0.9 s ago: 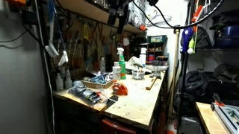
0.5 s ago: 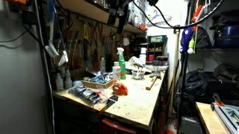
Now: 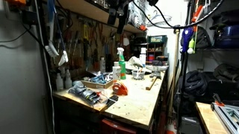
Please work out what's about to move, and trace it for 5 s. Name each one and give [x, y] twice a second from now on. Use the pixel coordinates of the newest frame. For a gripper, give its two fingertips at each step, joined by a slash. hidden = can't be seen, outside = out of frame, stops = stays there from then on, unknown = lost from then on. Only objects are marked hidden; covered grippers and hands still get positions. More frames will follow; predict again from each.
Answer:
gripper: [119, 34]/[111, 26] [116, 30]/[106, 19] [115, 14]/[105, 5] [134, 31]/[128, 30] [147, 55]/[140, 56] [148, 62]/[143, 62] [141, 75]/[140, 77] [137, 78]/[136, 81] [124, 78]/[120, 82] [123, 79]/[119, 83] [120, 84]/[116, 89]

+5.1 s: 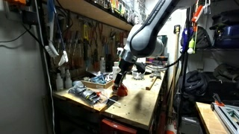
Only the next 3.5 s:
orange tape dispenser: [120, 89] [121, 87] [131, 74] [134, 58] [137, 61] [139, 63] [138, 68] [138, 69]
gripper: [119, 84]/[115, 90] [119, 85]/[116, 89] [130, 70]/[128, 73] [133, 57]/[130, 59] [135, 58]/[132, 61] [137, 61]/[134, 65] [140, 61]/[136, 67] [139, 55]/[136, 60]

